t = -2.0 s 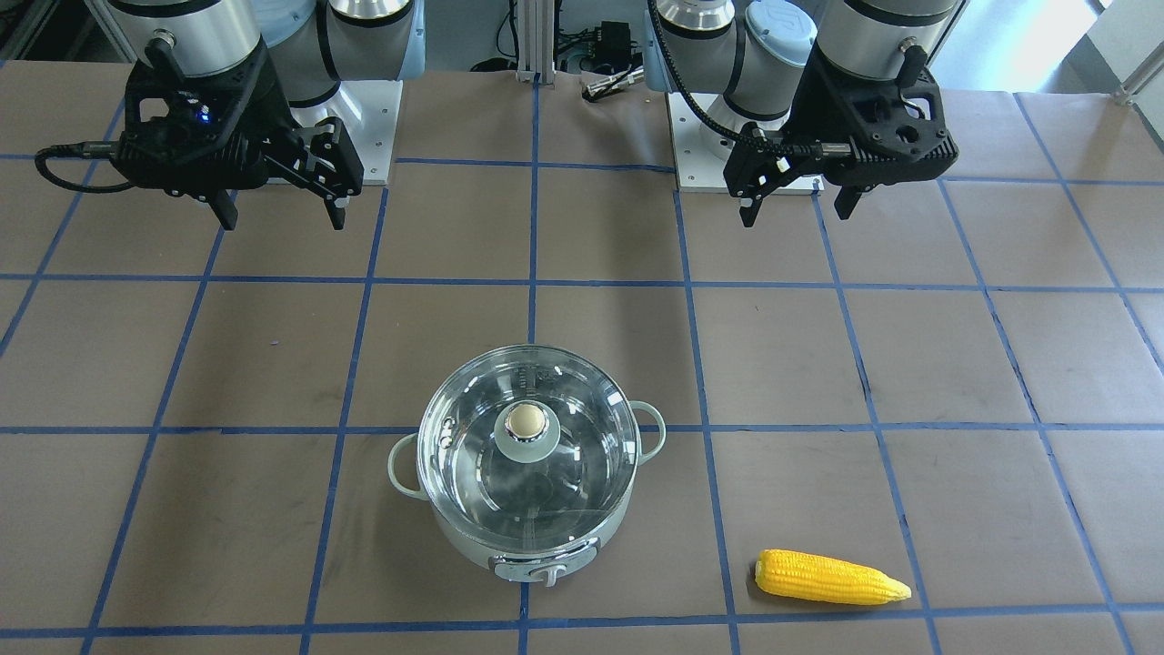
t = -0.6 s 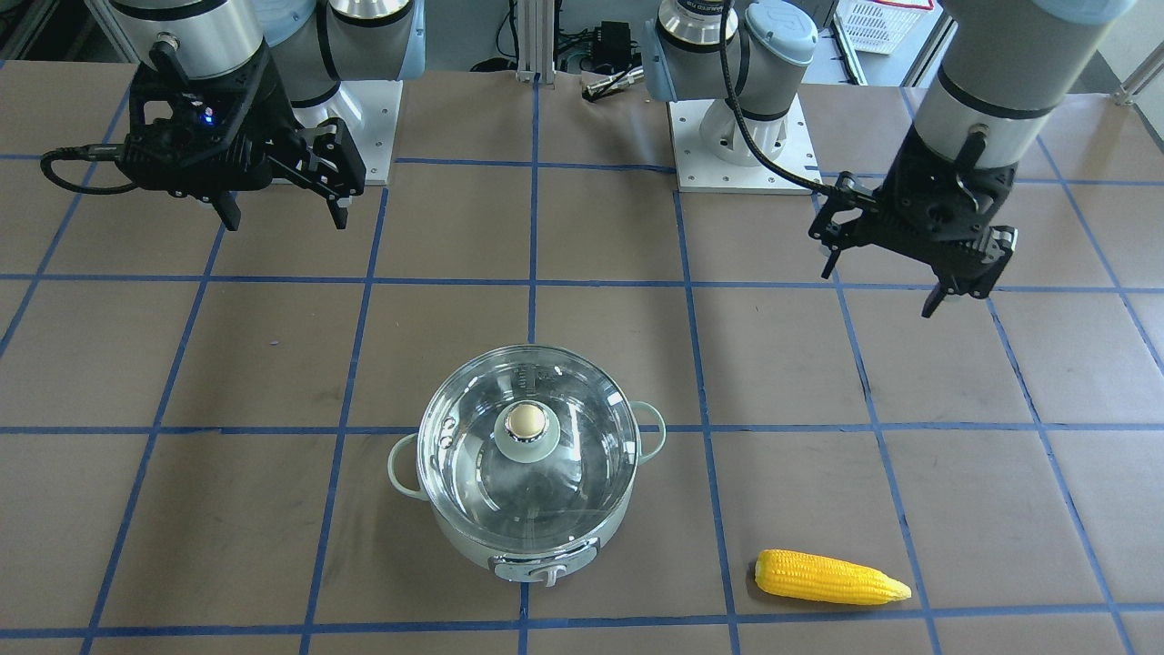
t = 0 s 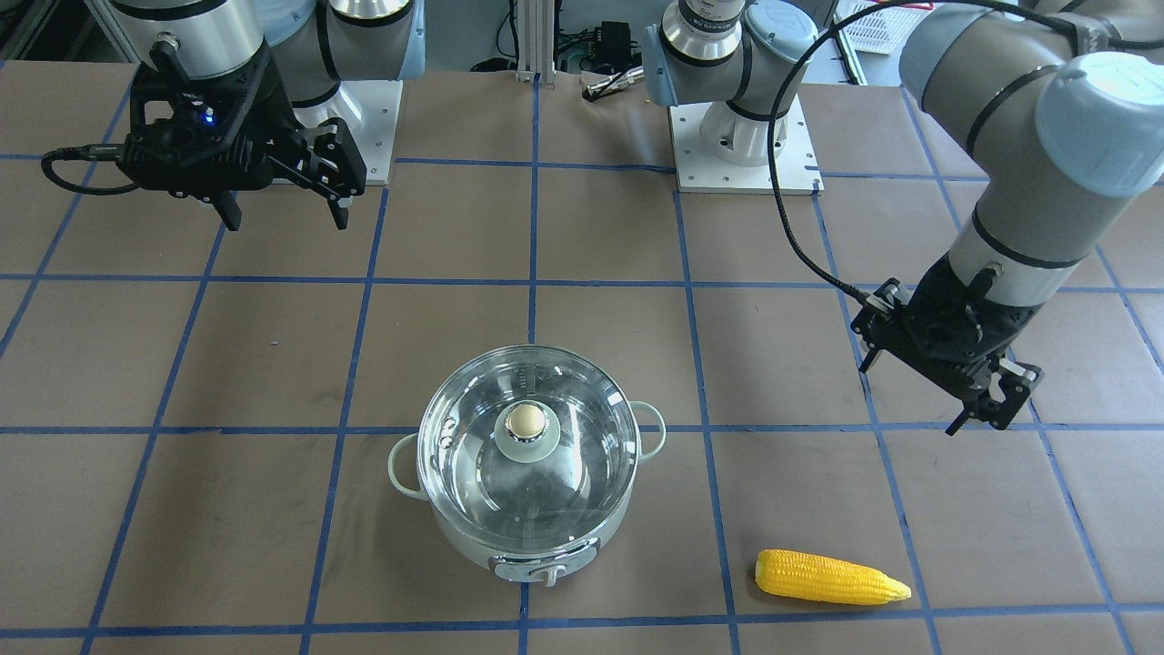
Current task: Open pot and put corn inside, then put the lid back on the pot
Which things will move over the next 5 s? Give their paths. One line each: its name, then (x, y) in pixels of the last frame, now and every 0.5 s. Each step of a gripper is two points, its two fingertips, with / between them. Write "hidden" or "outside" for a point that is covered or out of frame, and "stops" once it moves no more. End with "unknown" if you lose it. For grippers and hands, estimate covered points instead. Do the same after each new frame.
glass pot lid with knob: (527, 448) (527, 448) (527, 448) (527, 448) (527, 448) (527, 448) (527, 448) (527, 448) (527, 448) (499, 431) (454, 406)
robot's left gripper: (946, 424)/(867, 370) (918, 497)/(855, 431) (882, 554)/(833, 483) (871, 582)/(830, 511) (859, 585)/(821, 516) (848, 586)/(813, 517) (858, 591)/(822, 521) (862, 603)/(829, 532) stops
robot's right gripper: (340, 227)/(240, 227) (341, 227)/(241, 226) (342, 227)/(242, 227) (343, 227)/(243, 227) (356, 281)/(252, 281) (482, 398)/(386, 394) (578, 440)/(493, 432) (573, 441)/(493, 435) (559, 438)/(497, 434) (542, 444)/(498, 441) (536, 435)/(489, 432)

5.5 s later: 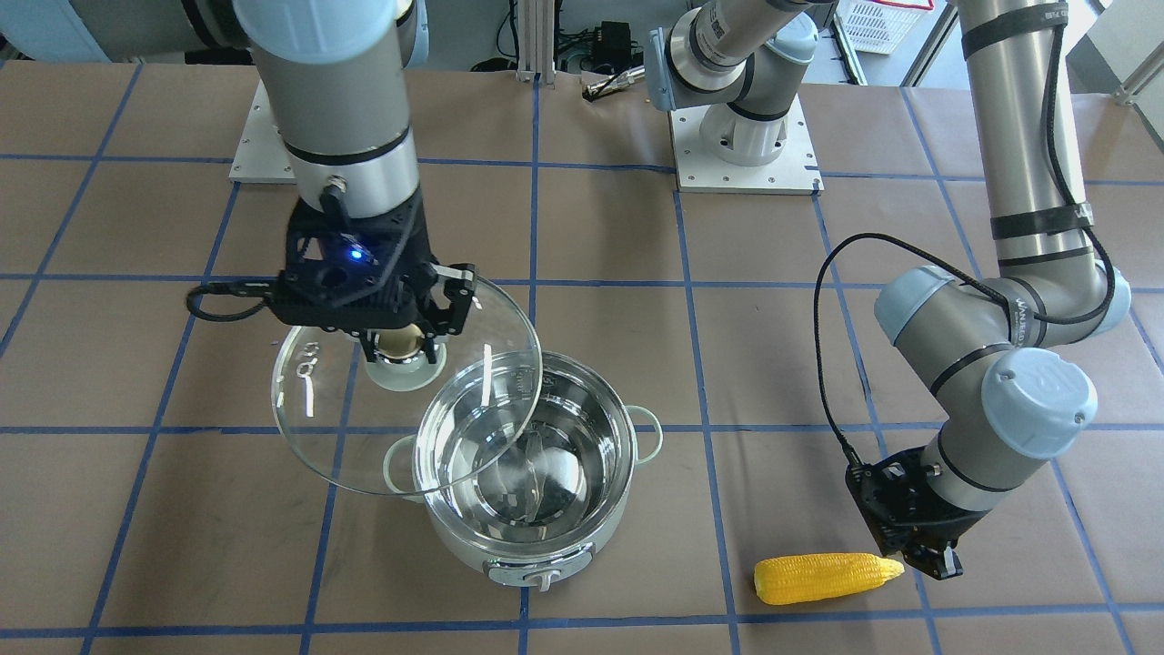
glass pot lid with knob: (407, 380) (342, 319) (289, 272) (271, 264) (252, 255) (248, 250) (256, 248) stops
yellow corn cob: (826, 577) (826, 577) (826, 575) (827, 571) (827, 566) (800, 529) (752, 469) (704, 410) (641, 417) (575, 435) (521, 451)
robot's left gripper: (888, 558)/(882, 546) (890, 550)/(888, 547) (876, 590)/(850, 542) (859, 601)/(826, 534) (840, 590)/(817, 543) (844, 574)/(829, 543) (841, 515)/(826, 483) (733, 434)/(725, 405) (618, 409)/(612, 381) (555, 456)/(549, 429) (539, 471)/(532, 444)
robot's right gripper: (435, 366)/(382, 363) (325, 291)/(269, 289) (313, 250)/(258, 250) (309, 246)/(254, 246) (271, 237)/(216, 235) (258, 229)/(204, 225) (277, 226)/(223, 223) stops

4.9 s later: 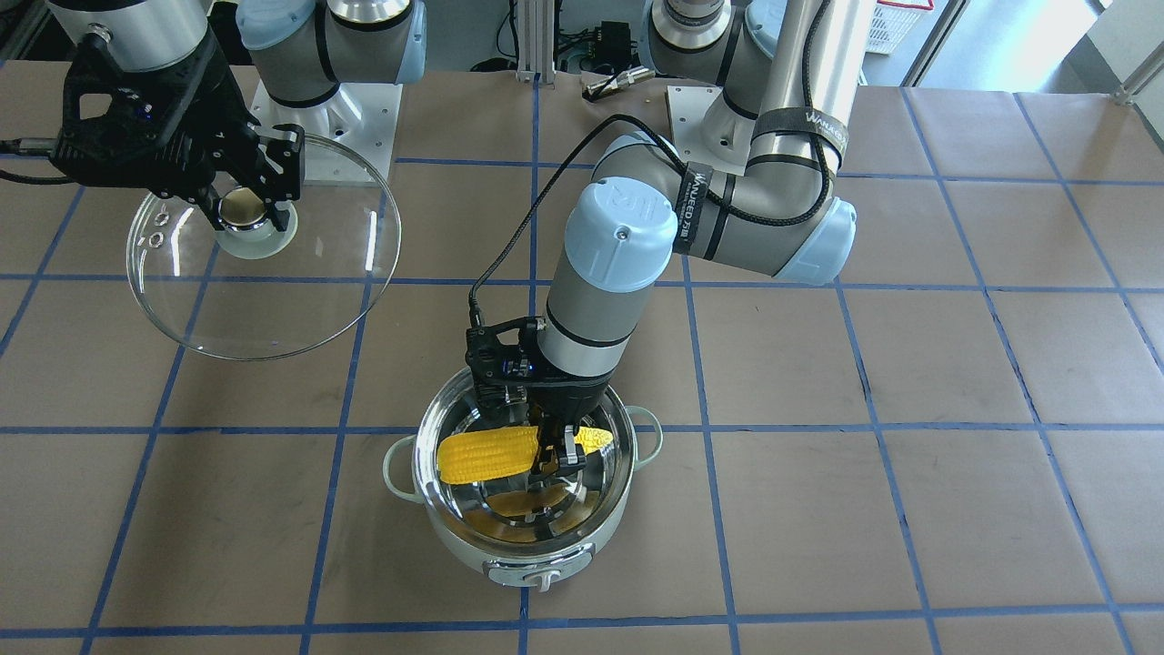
glass pot lid with knob: (264, 247) (270, 265) (276, 282) (286, 301) (369, 343) (452, 385) (526, 424) (526, 437) (526, 447) stops
yellow corn cob: (520, 449) (523, 461) (526, 473) (529, 484) stops
robot's left gripper: (538, 471)/(532, 443) (544, 475)/(529, 426) (560, 456)/(534, 387) (662, 421)/(616, 352) (800, 364)/(725, 311) (855, 271)/(765, 259) (857, 241)/(768, 237) stops
robot's right gripper: (281, 227)/(226, 225) (281, 229)/(226, 227) (281, 234)/(226, 233) (304, 279)/(248, 279) (414, 343)/(360, 341) (510, 390)/(461, 387) (546, 411)/(500, 408) (549, 431)/(504, 429) (545, 435)/(502, 433) (545, 438)/(502, 436) (546, 443)/(502, 443)

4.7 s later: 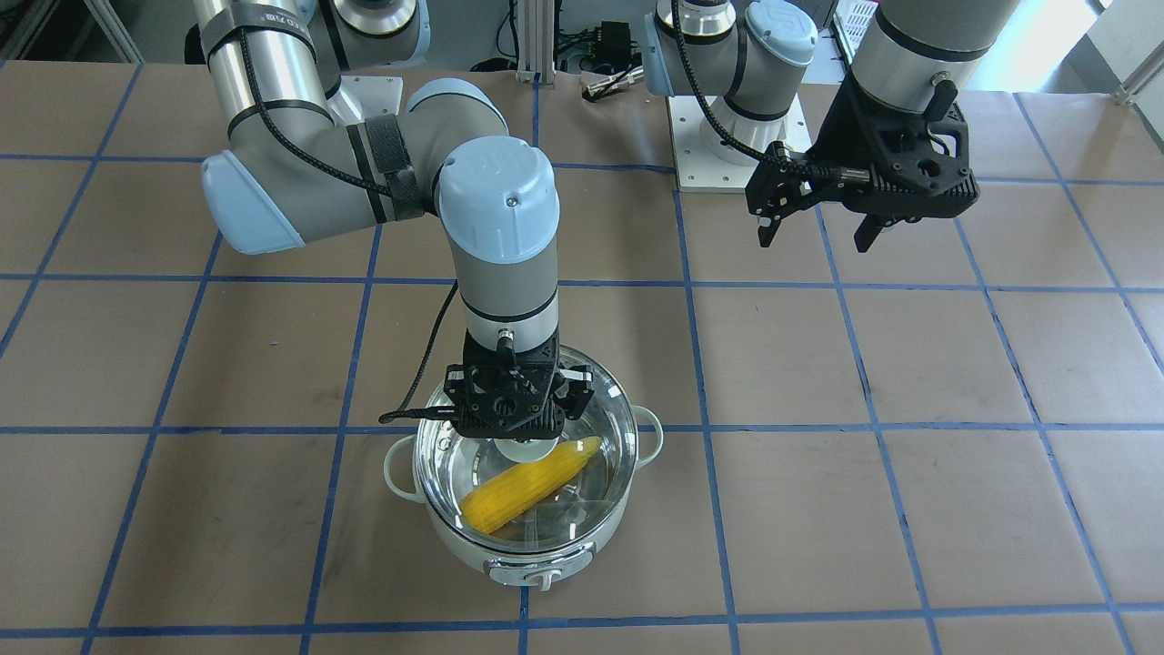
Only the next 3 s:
robot's right gripper: (546, 441)/(502, 439) (545, 443)/(501, 442) (543, 442)/(500, 442) (557, 438)/(485, 437) (553, 431)/(469, 431) (444, 353)/(350, 353) (325, 246)/(226, 243)

